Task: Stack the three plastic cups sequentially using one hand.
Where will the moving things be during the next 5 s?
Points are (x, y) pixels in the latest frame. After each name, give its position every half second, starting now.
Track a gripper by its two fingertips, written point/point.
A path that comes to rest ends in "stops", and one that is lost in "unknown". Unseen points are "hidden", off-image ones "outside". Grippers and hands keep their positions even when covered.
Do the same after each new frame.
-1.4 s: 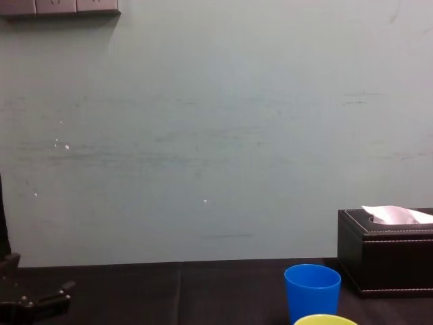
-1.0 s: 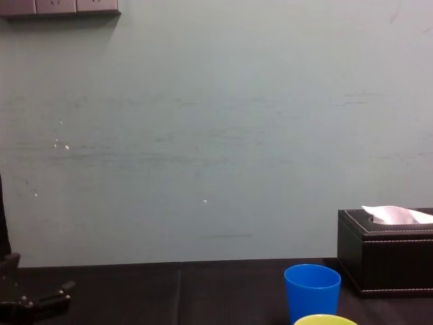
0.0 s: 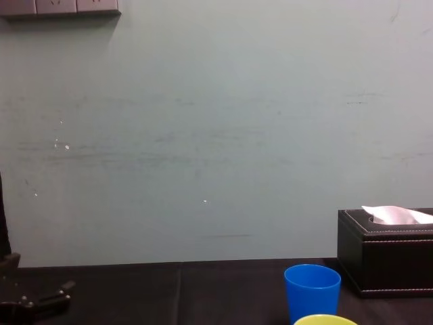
purple plastic cup: hidden hidden hidden hidden hidden (413, 286) (373, 261) (334, 236) (315, 231) (309, 239) (308, 248)
right gripper: outside outside outside outside outside (395, 288)/(420, 271) (351, 260)/(377, 246) (308, 231)/(334, 221) (287, 225)/(314, 215) (283, 233)/(310, 222) (282, 243)/(309, 231)

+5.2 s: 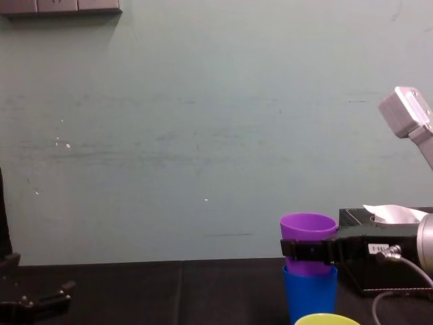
purple plastic cup: (309, 252) (313, 264) (314, 275) (311, 289) stops
right gripper: (283, 247)/(309, 235) (287, 262)/(314, 248) (288, 266)/(321, 250) (301, 270)/(340, 252) (339, 279)/(375, 258) (377, 288)/(409, 265) outside outside outside outside outside

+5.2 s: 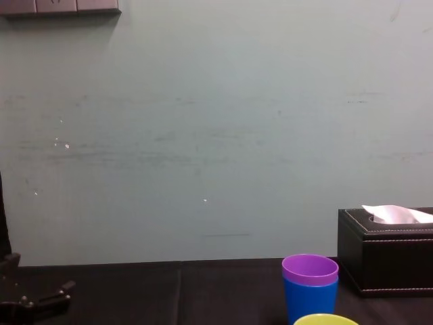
yellow-green plastic cup: (325, 324) (325, 324) (328, 324) (320, 266) (311, 220) (307, 210) (312, 225) (312, 236) (311, 246) (311, 280) (311, 280)
right gripper: outside outside outside outside (284, 221)/(314, 210) (281, 209)/(309, 200) (286, 223)/(313, 213) (286, 235)/(314, 224) (284, 237)/(314, 225) (289, 237)/(329, 224) (327, 233)/(369, 228)

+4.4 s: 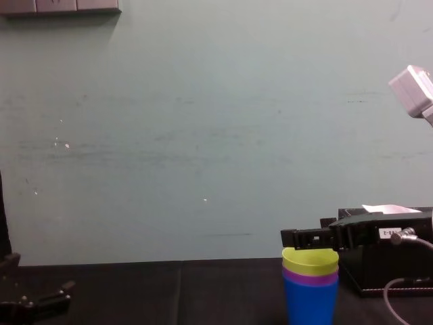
right gripper: (282, 238)/(321, 223) (317, 232)/(359, 226) (370, 238)/(413, 236) (371, 255)/(417, 255) stops

